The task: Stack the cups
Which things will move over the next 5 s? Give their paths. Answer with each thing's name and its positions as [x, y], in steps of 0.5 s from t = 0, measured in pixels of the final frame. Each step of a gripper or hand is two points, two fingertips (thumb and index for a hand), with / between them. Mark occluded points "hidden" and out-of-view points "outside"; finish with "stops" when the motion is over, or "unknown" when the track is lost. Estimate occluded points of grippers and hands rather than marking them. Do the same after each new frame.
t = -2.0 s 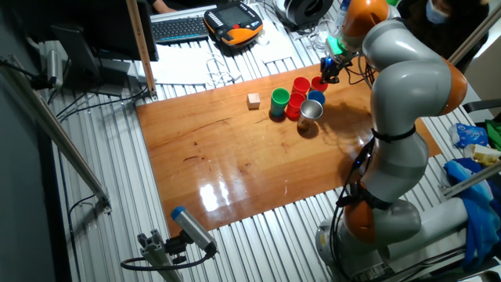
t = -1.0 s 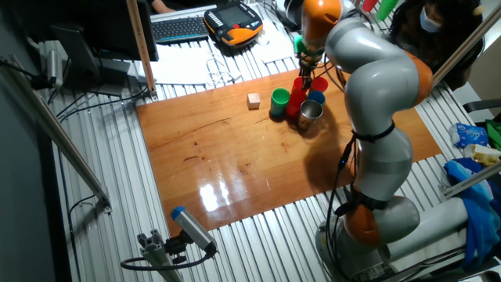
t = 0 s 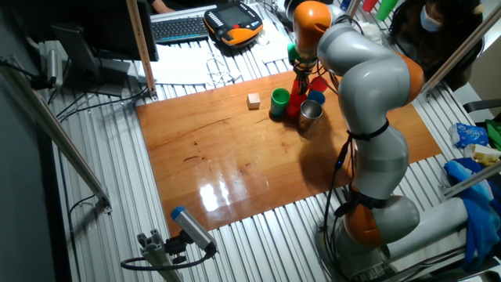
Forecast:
red plastic cup: [300, 89] [300, 89] [300, 89] [299, 86] [297, 82] [298, 76] [303, 70] [309, 68] stops
red plastic cup: [295, 106] [295, 106] [295, 106] [296, 102] [297, 97] [299, 91] [305, 87] [313, 84] stops
gripper: [297, 80]/[298, 93] [296, 83]/[298, 96] [295, 85]/[296, 98] [295, 88]/[296, 96] [296, 86]/[296, 87] [298, 79]/[298, 80] [304, 72]/[305, 73] [311, 72]/[311, 72] stops

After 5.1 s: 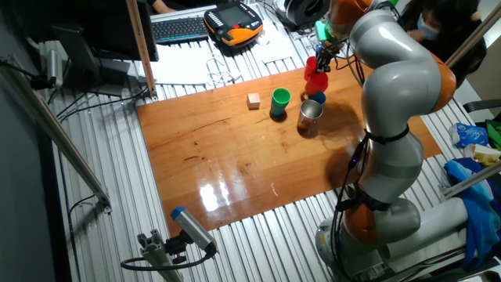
red plastic cup: [312, 68] [319, 70] [320, 72] [320, 73] [319, 74] [319, 75] [318, 75] [318, 74] [318, 74] [317, 83] [317, 85]
red plastic cup: [316, 84] [323, 85] [324, 86] [324, 87] [323, 88] [323, 88] [322, 88] [322, 88] [322, 88] [321, 90] [319, 97]
human hand on the right: [421, 38]/[423, 34] [417, 37]/[418, 31] [418, 35]/[419, 30] [416, 38]/[417, 33] [414, 40]/[415, 36] [352, 78]/[347, 74] [328, 93]/[320, 90] [337, 94]/[329, 90] outside outside outside
gripper: [313, 71]/[314, 72] [319, 72]/[320, 73] [323, 74]/[323, 75] [322, 75]/[322, 76] [322, 76]/[322, 77] stops

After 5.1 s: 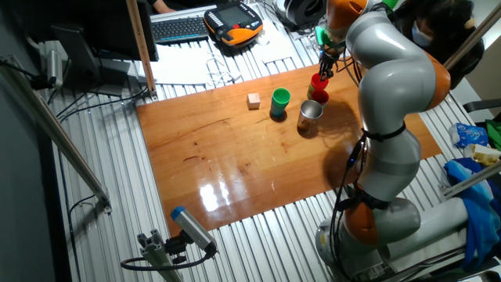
gripper: [319, 75]/[320, 80] [317, 73]/[318, 78] [314, 70]/[315, 76] [314, 69]/[315, 75] [314, 70]/[315, 75] [313, 69]/[315, 78] [311, 71]/[314, 79] [312, 76]/[313, 78] [312, 75]/[312, 76] [314, 70]/[315, 71] [315, 70]/[316, 71]

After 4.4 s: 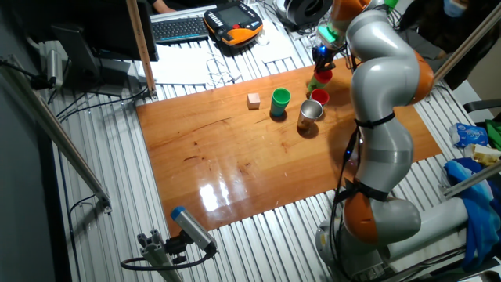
red plastic cup: [321, 79] [321, 79] [322, 79] [322, 78] [324, 76] [326, 76] [325, 80] [324, 85] [324, 87] [321, 92] [319, 96]
green cup with red interior: [319, 82] [319, 82] [319, 82] [320, 81] [321, 79] [323, 79] [323, 83] [322, 88] [321, 90] [320, 95] [319, 97]
gripper: [314, 70]/[315, 71] [315, 70]/[316, 71] [315, 70]/[315, 71] [314, 70]/[315, 71] [318, 67]/[318, 68] [321, 67]/[321, 68] [318, 71]/[319, 72] [318, 76]/[319, 77] [316, 80]/[317, 81] [313, 80]/[316, 84] [307, 81]/[315, 90]

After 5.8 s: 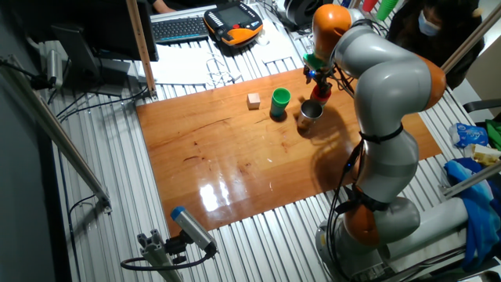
red plastic cup: [319, 96] [319, 96] [319, 96] [319, 96] [319, 96] [319, 96] [319, 96] [320, 94] [324, 90] [328, 84] [333, 77]
red plastic cup: [317, 99] [317, 99] [317, 99] [317, 99] [317, 99] [317, 99] [317, 99] [318, 98] [321, 95] [325, 90] [329, 84]
green cup with red interior: [319, 97] [319, 97] [319, 97] [319, 97] [319, 97] [319, 97] [319, 97] [320, 96] [323, 92] [327, 86] [332, 80]
green cup with blue interior: [317, 101] [317, 101] [317, 101] [317, 101] [317, 101] [317, 101] [317, 101] [318, 101] [319, 99] [324, 94] [328, 89]
gripper: [307, 82]/[318, 94] [306, 86]/[316, 97] [306, 87]/[315, 98] [307, 89]/[314, 97] [308, 91]/[312, 96] [309, 93]/[311, 95] [309, 93]/[311, 94] [311, 92]/[312, 93] [315, 86]/[317, 87] [321, 78]/[322, 79] [324, 74]/[325, 75]

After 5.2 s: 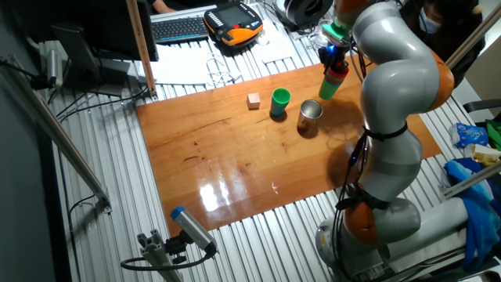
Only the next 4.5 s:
red plastic cup: [335, 74] [333, 76] [328, 83] [321, 92] [317, 98] [315, 102] [314, 105] [311, 110] stops
red plastic cup: [331, 82] [329, 85] [324, 91] [317, 99] [314, 105] [312, 109] [311, 112] [309, 115] stops
green cup with red interior: [333, 78] [332, 79] [326, 86] [320, 95] [316, 101] [315, 104] [313, 107] [310, 112] stops
green cup with blue interior: [330, 87] [326, 89] [321, 96] [315, 103] [312, 109] [311, 112] [309, 115] [308, 117] stops
gripper: [324, 73]/[326, 74] [322, 75]/[324, 76] [317, 81]/[319, 82] [312, 89]/[313, 90] [309, 93]/[310, 94] [306, 98]/[307, 100] [305, 98]/[307, 100] [301, 93]/[309, 101] [301, 86]/[306, 93] [303, 87]/[303, 88]

